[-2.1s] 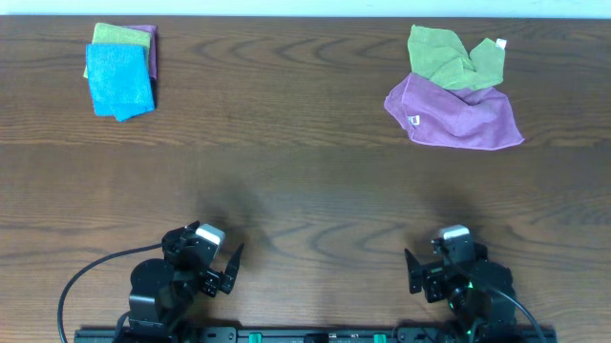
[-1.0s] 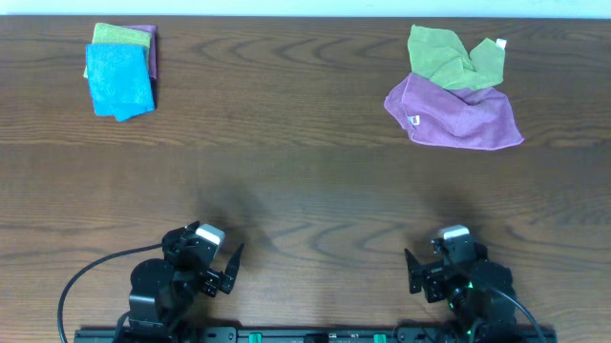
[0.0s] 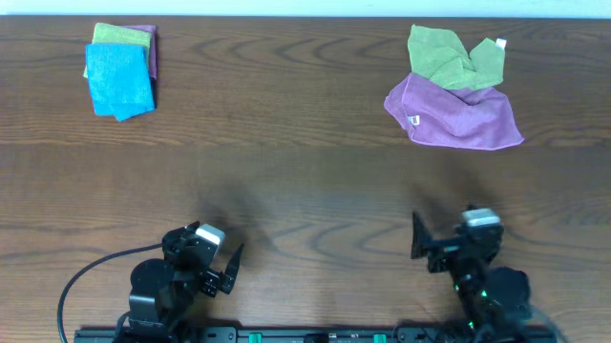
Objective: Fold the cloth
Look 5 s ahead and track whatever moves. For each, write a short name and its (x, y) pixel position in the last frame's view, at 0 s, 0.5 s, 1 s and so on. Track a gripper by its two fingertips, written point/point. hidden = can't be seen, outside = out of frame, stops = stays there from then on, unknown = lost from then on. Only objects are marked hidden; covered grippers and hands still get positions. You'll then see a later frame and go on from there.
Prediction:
purple cloth with white tag: (454, 114) (454, 114) (454, 114) (454, 114) (454, 114) (454, 113) (414, 110) (373, 114) (331, 128) (270, 149) (277, 171)
robot's right gripper: (414, 217)/(464, 209) (462, 180)/(490, 197) (434, 103)/(462, 129) (400, 110)/(437, 123) (398, 125)/(435, 123) (416, 131)/(417, 131) (405, 102)/(405, 102) (319, 83)/(319, 83) (339, 74)/(339, 74) (237, 130)/(237, 130) (337, 92)/(342, 90)

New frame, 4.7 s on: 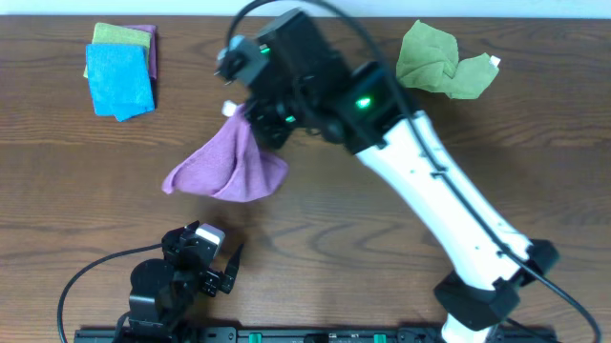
purple cloth with white tag: (229, 164) (309, 175) (309, 175) (309, 175) (306, 174) (284, 148) (329, 107) (343, 106) (318, 120) stops
robot's right gripper: (246, 113)/(246, 113) (350, 116)/(386, 107) (318, 137)/(342, 125) (267, 171)/(285, 148) (273, 184)/(285, 169) (268, 156)/(268, 156) (313, 72)/(313, 72) (369, 57)/(369, 57) (270, 126)/(304, 110) (311, 129)/(334, 115) (295, 138)/(316, 121)

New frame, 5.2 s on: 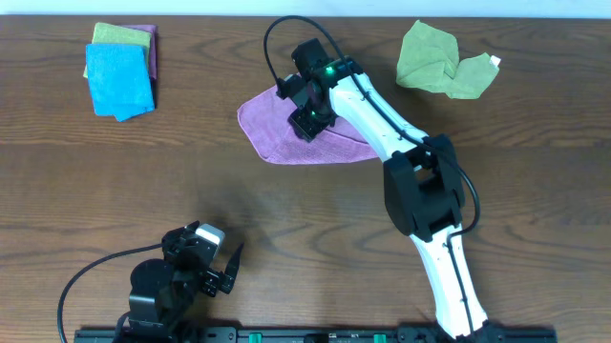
purple cloth with white tag: (318, 120) (311, 120) (312, 125) (313, 130) stops
robot's left gripper: (199, 224)/(240, 246) (199, 224)/(240, 246) (199, 224)/(240, 246) (199, 224)/(240, 246) (199, 224)/(240, 246) (206, 220)/(247, 240) (209, 197)/(250, 220) (221, 156)/(259, 171) (233, 80)/(273, 90) (236, 105)/(260, 112) (245, 110)/(245, 110)
robot's right gripper: (299, 136)/(312, 124) (301, 157)/(301, 157) (291, 199)/(295, 196) (286, 201)/(300, 189) (310, 128)/(328, 116) (340, 139)/(364, 122) (383, 209)/(417, 190) (353, 199)/(397, 182) (376, 173)/(420, 165) (373, 168)/(417, 161) (375, 166)/(414, 160)

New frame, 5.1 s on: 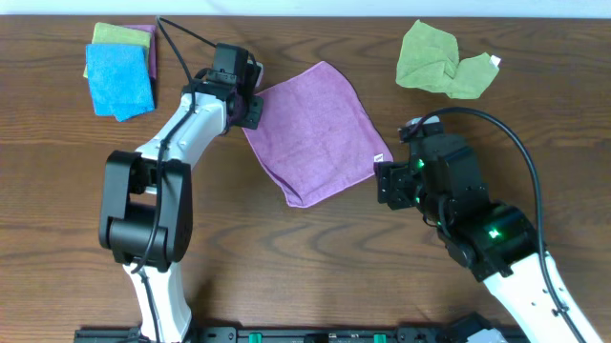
purple cloth with white tag: (313, 133) (313, 133) (313, 133) (313, 133) (301, 136) (285, 141) (275, 150) (275, 148) stops
robot's left gripper: (245, 110)/(246, 111) (246, 111)/(247, 111) (243, 106)/(244, 106) (244, 108)/(244, 108) (243, 106)/(243, 106) (228, 93)/(229, 93) (223, 94)/(224, 94) (204, 71)/(208, 72) (237, 123)/(238, 123) (249, 178)/(250, 178) (250, 179)/(251, 179)
robot's right gripper: (376, 166)/(413, 161) (380, 159)/(380, 159) (386, 159)/(386, 159) (383, 161)/(383, 161) (374, 166)/(374, 166) (335, 196)/(335, 196) (326, 210)/(326, 210) (322, 175)/(330, 172) (339, 125)/(369, 120) (324, 125)/(343, 125) (317, 113)/(334, 117)

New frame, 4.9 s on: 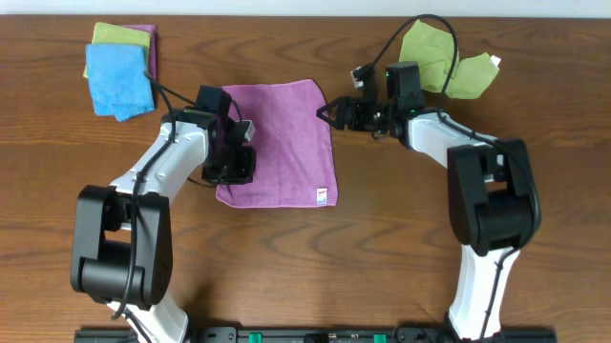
robot's left gripper: (250, 180)/(251, 180) (251, 177)/(251, 177) (251, 175)/(252, 175) (245, 174)/(245, 174) (236, 179)/(237, 179) (229, 190)/(230, 190) (214, 197)/(215, 197) (209, 197)/(209, 197) (207, 199)/(207, 199) (208, 195)/(209, 195) (209, 190)/(210, 190)
robot's right gripper: (318, 113)/(336, 115) (311, 108)/(326, 113) (292, 91)/(306, 97) (299, 63)/(310, 68) (308, 76)/(308, 76) (317, 54)/(317, 54) (312, 75)/(312, 75) (314, 88)/(314, 88) (318, 91)/(318, 91) (333, 88)/(333, 88) (320, 58)/(351, 49)

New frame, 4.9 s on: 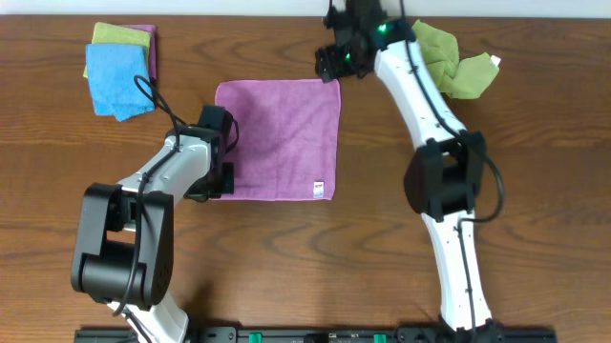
purple cloth with white tag: (275, 140) (275, 140) (275, 140) (275, 140) (275, 140) (275, 140) (275, 140) (275, 140) (275, 140) (275, 140) (276, 123)
robot's left gripper: (209, 192)/(209, 192) (216, 171)/(217, 171) (170, 150)/(171, 150) (163, 151)/(164, 151) (185, 182)/(186, 182) (182, 201)/(211, 187) (190, 192)/(214, 180) (201, 197)/(220, 182) (214, 191)/(227, 179) (220, 187)/(221, 187) (218, 130)/(219, 129)
robot's right gripper: (317, 69)/(346, 62) (348, 66)/(380, 56) (342, 105)/(375, 91) (426, 190)/(477, 170) (351, 214)/(388, 203) (323, 207)/(349, 205) (327, 198)/(354, 198) (321, 194)/(342, 196) (316, 195)/(332, 197) (326, 194)/(326, 194) (316, 143)/(316, 143)

